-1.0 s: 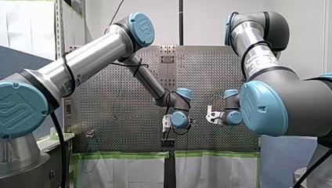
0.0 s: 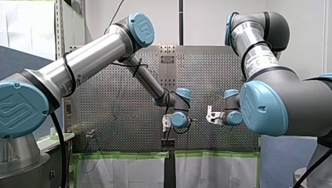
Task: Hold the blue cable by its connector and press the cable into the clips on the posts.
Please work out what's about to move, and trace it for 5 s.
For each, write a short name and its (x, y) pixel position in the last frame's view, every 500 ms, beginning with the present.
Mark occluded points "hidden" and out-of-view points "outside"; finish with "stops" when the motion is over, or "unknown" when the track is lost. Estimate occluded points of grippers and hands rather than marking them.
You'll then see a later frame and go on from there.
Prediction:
blue cable: (141, 110) (141, 109) (142, 108) (142, 106) (142, 104) (142, 102) stops
robot's left gripper: (188, 121) (187, 118) (181, 106) (176, 96) (171, 87) (164, 81) (157, 85) (151, 94) (147, 98) stops

